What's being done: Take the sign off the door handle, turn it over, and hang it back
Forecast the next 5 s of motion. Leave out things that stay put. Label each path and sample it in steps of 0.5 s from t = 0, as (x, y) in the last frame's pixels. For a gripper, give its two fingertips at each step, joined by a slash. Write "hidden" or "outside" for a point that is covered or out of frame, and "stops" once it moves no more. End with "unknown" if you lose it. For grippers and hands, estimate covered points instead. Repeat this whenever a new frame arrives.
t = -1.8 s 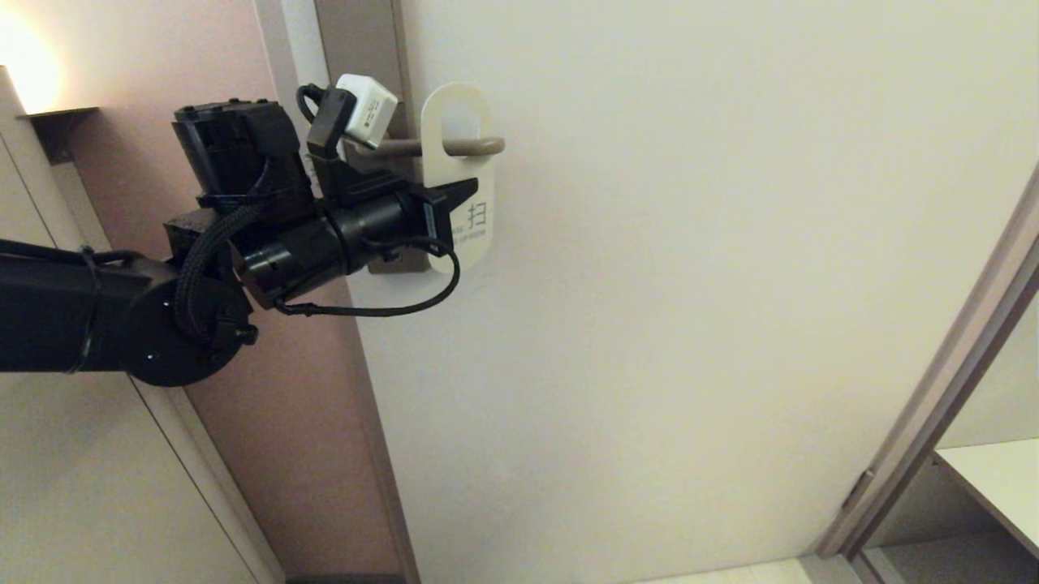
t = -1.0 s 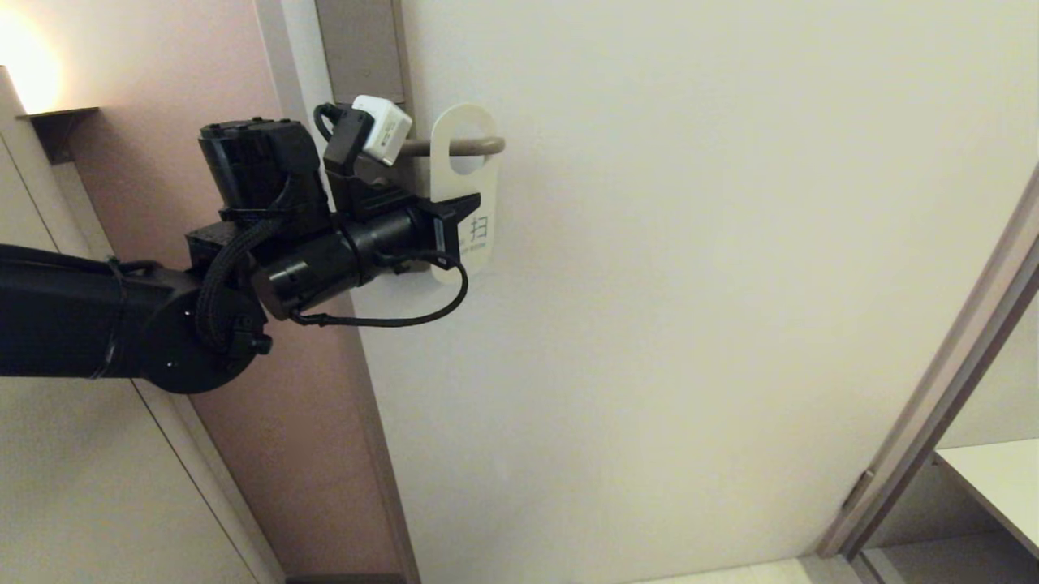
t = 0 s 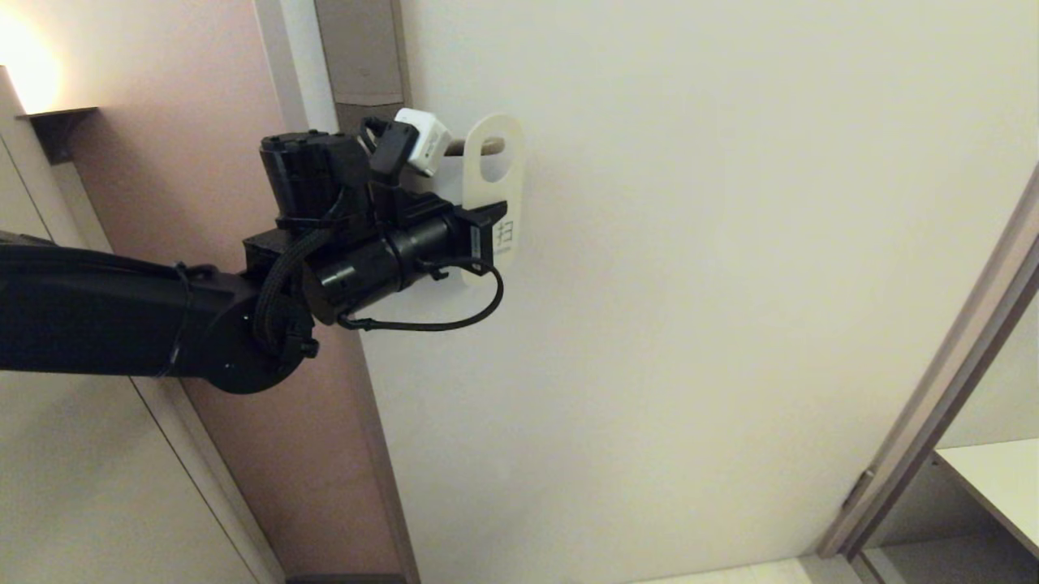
door hanger sign: (492, 201) (511, 199) (527, 218) (540, 248) (541, 258) (519, 247) (504, 263) (513, 289) (541, 296) (568, 274) (598, 258)
robot's left gripper: (500, 210)/(502, 211) (518, 205)/(520, 206) (548, 235)/(551, 236) (554, 270)/(556, 271) (561, 294)/(563, 297) (562, 304)/(563, 307) (543, 306)/(545, 309) (546, 333)/(548, 336) (576, 331)/(577, 333) (584, 305)/(584, 307) (622, 285)/(623, 286)
robot's right gripper: outside outside outside outside outside outside outside outside outside outside (1024, 477)/(1025, 476)

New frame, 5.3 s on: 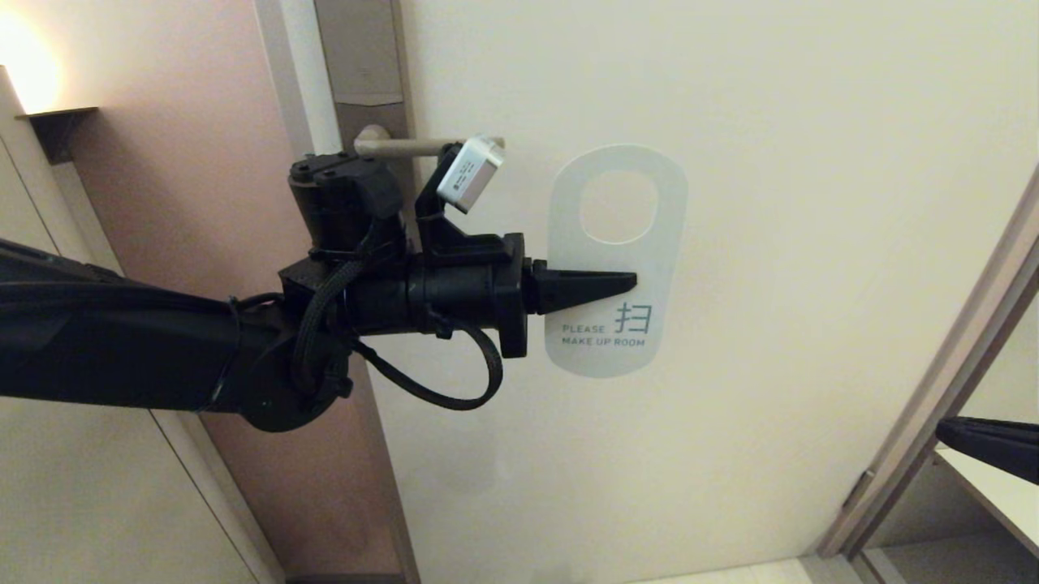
door hanger sign: (614, 261) (626, 246) (648, 244) (662, 249) (675, 256) (693, 229) (727, 231) (745, 230) (760, 229) (770, 241) (774, 255)
robot's left gripper: (629, 286)/(630, 287) (643, 271)/(645, 272) (660, 267)/(661, 269) (689, 277)/(691, 279) (690, 281)/(691, 282) (709, 258)/(710, 259) (743, 258)/(745, 260) (761, 262)/(763, 264) (776, 261)/(778, 262) (784, 268)/(786, 270) (789, 289)/(792, 291)
robot's right gripper: (937, 419)/(938, 418) (847, 373)/(847, 371) (766, 344)/(766, 342) (746, 354)/(746, 352) (744, 382)/(742, 342) (736, 431)/(737, 363) (740, 428)/(743, 359) (748, 434)/(753, 367) (747, 427)/(752, 362) (743, 397)/(747, 342) (747, 387)/(753, 334)

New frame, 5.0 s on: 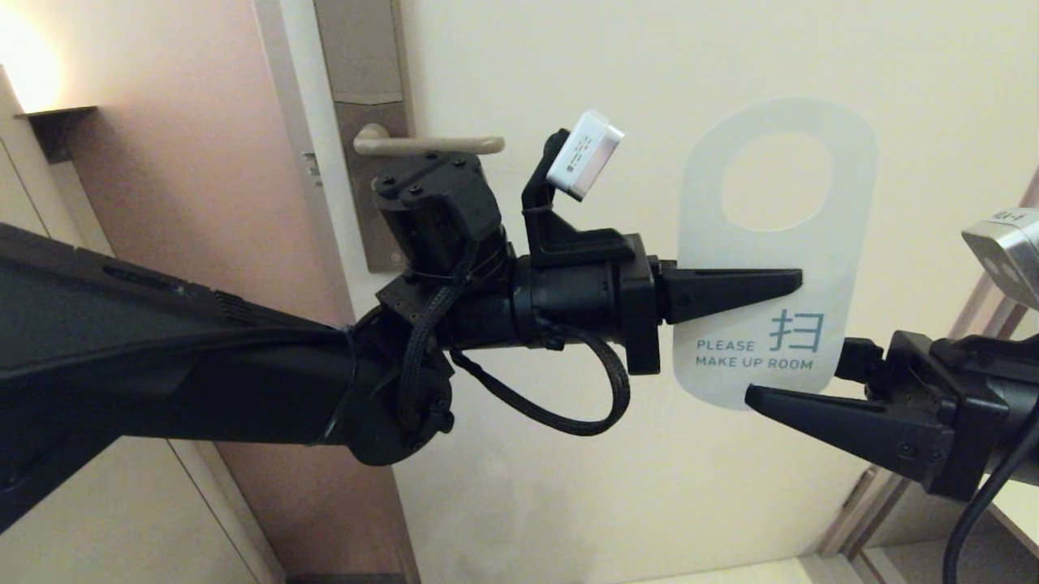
door hanger sign: (774, 255) (791, 261) (800, 260) (808, 260) (806, 265) (806, 278) (810, 281) (810, 284) (808, 288) (805, 295) (803, 319)
robot's left gripper: (789, 289)/(792, 291) (803, 291)/(806, 293) (822, 290)/(825, 292) (822, 290)/(825, 291) (819, 294)/(822, 295) (818, 298)/(821, 299) (817, 301)/(819, 303) (797, 293)/(838, 321) (764, 295)/(835, 346) (692, 287)/(764, 349) (617, 296)/(672, 378)
robot's right gripper: (747, 387)/(753, 334) (759, 381)/(761, 323) (772, 381)/(768, 319) (771, 395)/(765, 323) (768, 392)/(762, 335) (762, 363)/(762, 360) (764, 367)/(764, 365) (764, 369)/(764, 367) (764, 371)/(764, 369) (762, 377)/(762, 375) (766, 397)/(765, 395)

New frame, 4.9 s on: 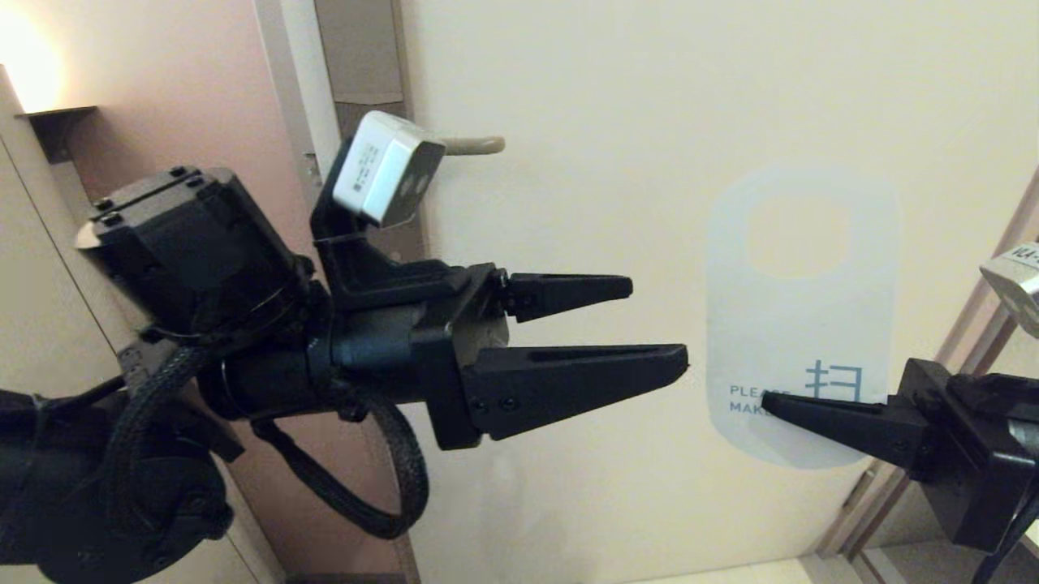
door hanger sign: (802, 316) (812, 336) (819, 340) (826, 333) (832, 324) (837, 315) (836, 306) (834, 291) (822, 278) (804, 257) (784, 248)
robot's left gripper: (626, 294)/(684, 372) (570, 330)/(587, 385) (449, 378)/(450, 380) (341, 385)/(342, 387) (218, 463)/(220, 464) outside outside outside stops
robot's right gripper: (764, 394)/(764, 392) (776, 412)/(776, 410) (784, 411)/(784, 410) (789, 398)/(789, 397) (794, 389)/(795, 387) (803, 380)/(803, 379) (799, 370)/(800, 369) (798, 352)/(798, 351) (787, 341)/(787, 340) (767, 321)/(768, 320) (755, 308)/(756, 307)

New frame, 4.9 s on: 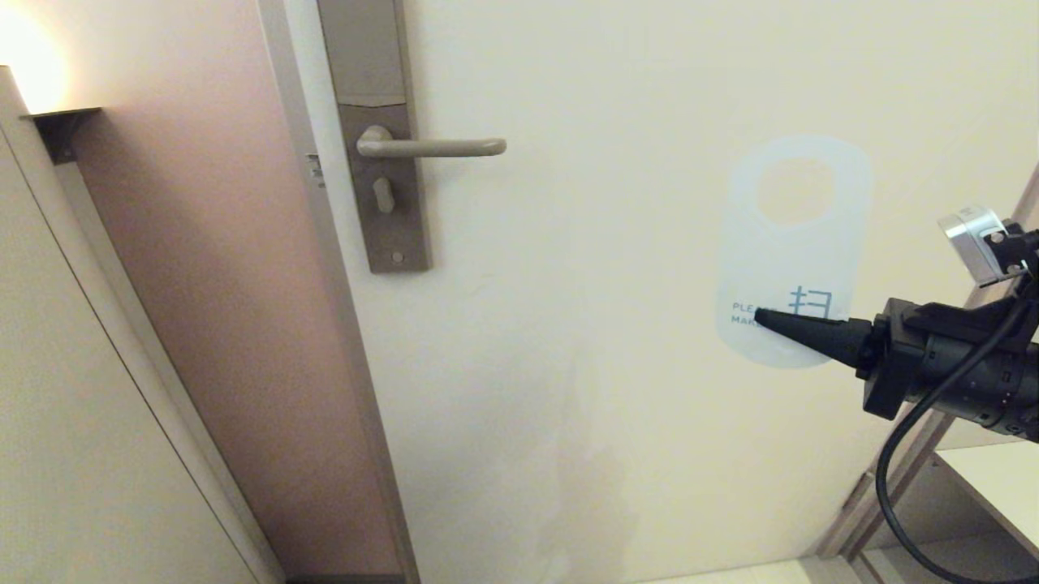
door hanger sign: (792, 253) (762, 235) (708, 224) (647, 214) (610, 211) (582, 212) (575, 203) (555, 175) (535, 172) (515, 187) (495, 198)
robot's right gripper: (759, 312)/(759, 311) (730, 298)/(731, 297) (678, 284)/(679, 283) (625, 270)/(626, 269) (591, 262)/(592, 262) (570, 264)/(572, 263) (565, 253)/(567, 252) (548, 226)/(550, 226) (528, 225)/(530, 224) (507, 240)/(509, 239) (495, 249)/(497, 248)

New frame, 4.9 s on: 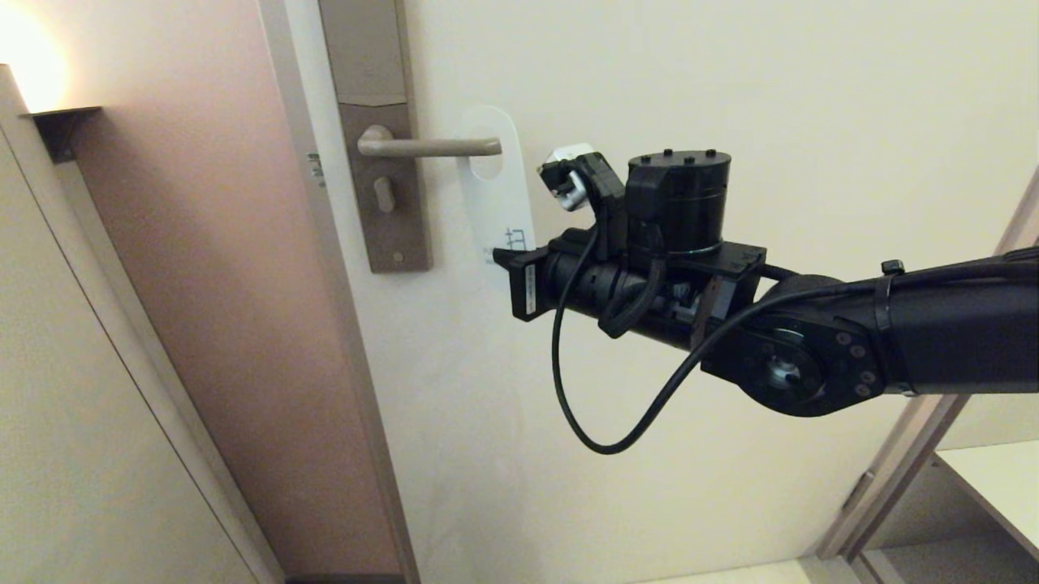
door hanger sign: (497, 196) (482, 205) (474, 205) (466, 205) (459, 204) (459, 204) (459, 204) (459, 204) (459, 204) (447, 209) (437, 209)
robot's right gripper: (497, 248)/(499, 247) (468, 259)/(471, 258) (442, 273)/(484, 255) (430, 278)/(498, 250) (440, 257)/(518, 229) (455, 253)/(523, 229) (492, 239)/(493, 239) (504, 217)/(506, 216) (484, 209)/(485, 209) (450, 194)/(452, 193) (416, 183)/(417, 183)

